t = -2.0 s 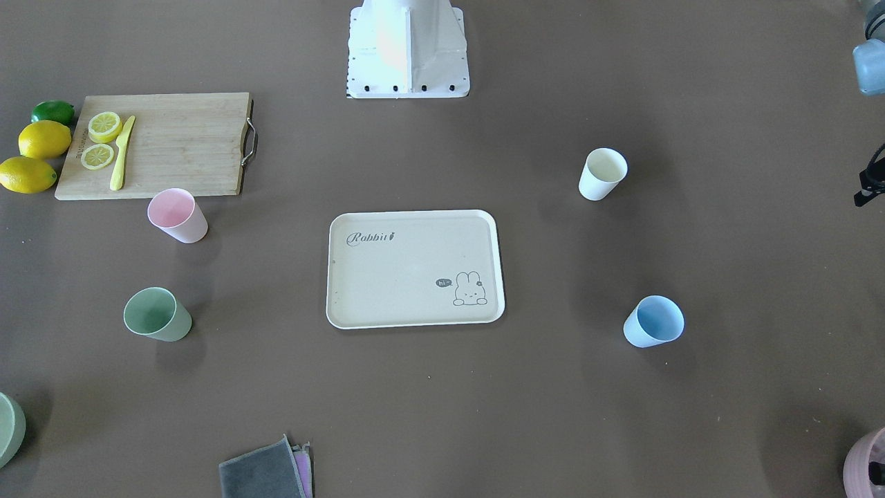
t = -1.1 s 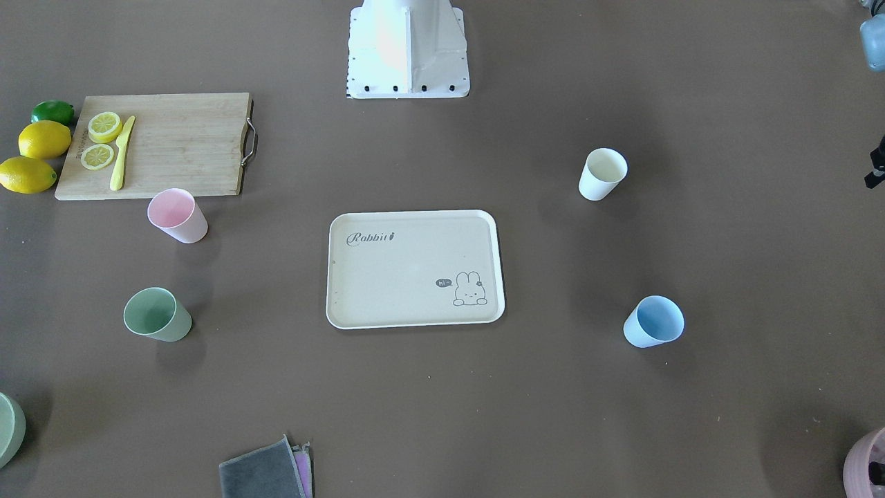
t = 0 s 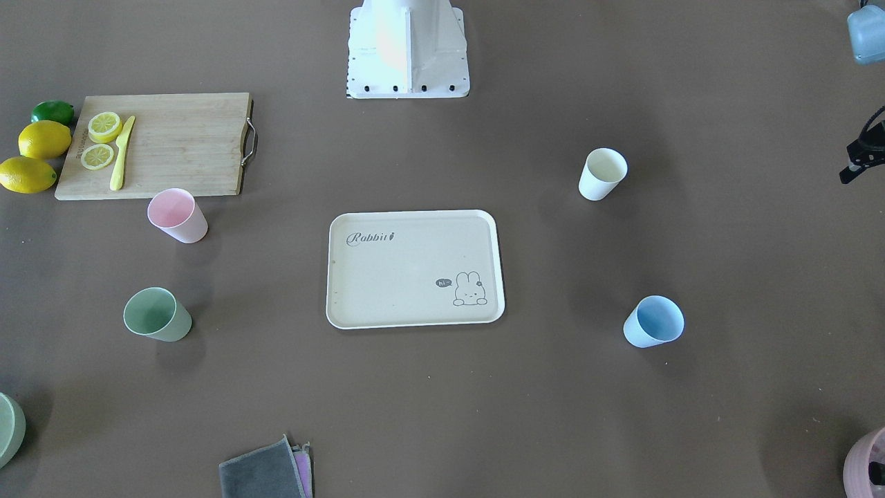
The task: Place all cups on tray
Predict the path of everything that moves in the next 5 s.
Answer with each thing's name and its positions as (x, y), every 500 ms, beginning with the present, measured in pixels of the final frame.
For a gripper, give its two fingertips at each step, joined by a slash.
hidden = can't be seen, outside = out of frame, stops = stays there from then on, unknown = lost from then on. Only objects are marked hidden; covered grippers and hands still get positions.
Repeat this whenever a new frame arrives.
pink cup: (177, 216) (177, 216) (177, 216) (177, 216) (205, 217) (276, 219) (304, 220) (332, 222) (350, 222) stops
cream cup: (602, 173) (602, 173) (602, 173) (602, 173) (602, 173) (601, 173) (596, 173) (592, 174) (571, 181) (522, 198) (495, 216)
robot's left gripper: outside/(845, 181) (872, 198)/(818, 183) (835, 208)/(782, 195) (812, 207)/(761, 197) (708, 180)/(660, 179) (665, 168)/(620, 168) (649, 173)/(609, 172) (622, 173)/(606, 173) (598, 172)/(597, 172) (541, 186)/(540, 186) (504, 222)/(503, 222)
robot's right gripper: outside (94, 220)/(46, 240) (161, 212)/(119, 230) (169, 214)/(149, 222) (188, 226)/(187, 227) (270, 225)/(269, 226) (325, 227)/(323, 227) (333, 230)/(331, 230) (343, 228)/(330, 231) (323, 241)/(274, 250) (223, 294)/(166, 306)

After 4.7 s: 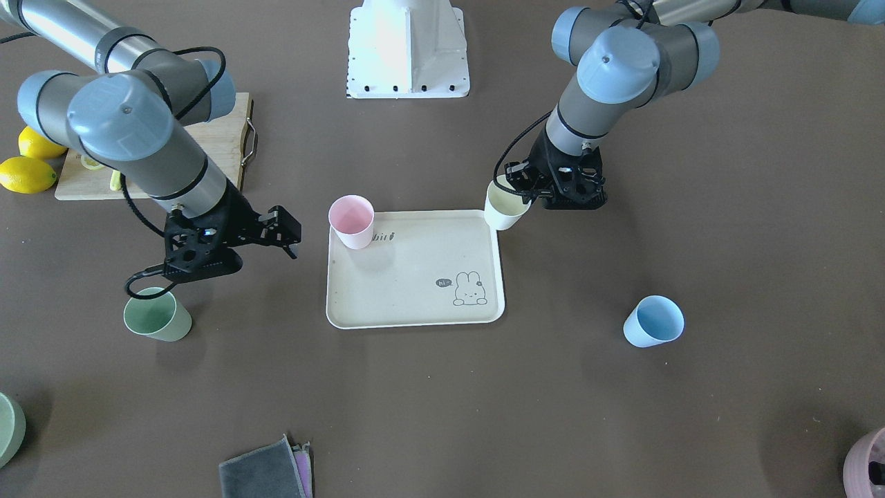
cream cup: (506, 203) (490, 223) (473, 242) stops
green cup: (158, 314) (158, 314) (158, 314) (166, 311) (177, 307) (242, 294) (323, 278) (344, 273) stops
blue cup: (653, 321) (653, 321) (653, 321) (653, 321) (653, 321) (653, 321) (653, 321) (640, 318) (625, 315) (599, 311) (542, 303)
robot's left gripper: (526, 200)/(524, 200) (497, 229)/(496, 229) (489, 247)/(476, 248) (503, 245)/(457, 249) (561, 269)/(511, 274) (699, 300)/(644, 297) (752, 317)/(697, 316) (726, 313)/(674, 313) (686, 314)/(659, 313) (615, 306)/(614, 306) (517, 290)/(516, 290)
robot's right gripper: (294, 255)/(240, 266) (191, 310)/(131, 323) (143, 331)/(82, 343) (155, 316)/(104, 327) (163, 312)/(149, 317) (217, 311)/(216, 311) (314, 284)/(313, 284) (347, 273)/(326, 278) (344, 277)/(293, 289) (311, 281)/(257, 293) (273, 287)/(219, 298)

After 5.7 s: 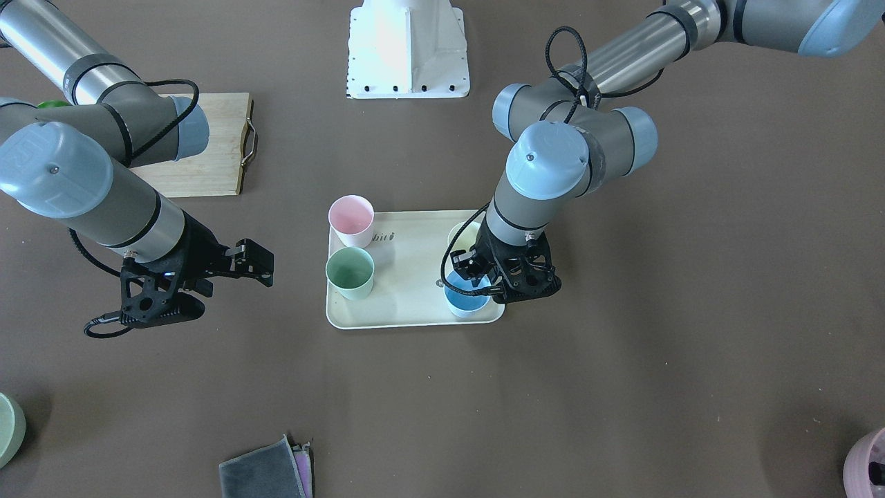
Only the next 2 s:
robot's left gripper: (484, 281)/(476, 282) (535, 288)/(485, 294) (682, 273)/(625, 268) (869, 239)/(806, 227) outside/(853, 195)
robot's right gripper: (270, 281)/(215, 291) (257, 285)/(200, 294) (138, 307)/(74, 321) outside outside

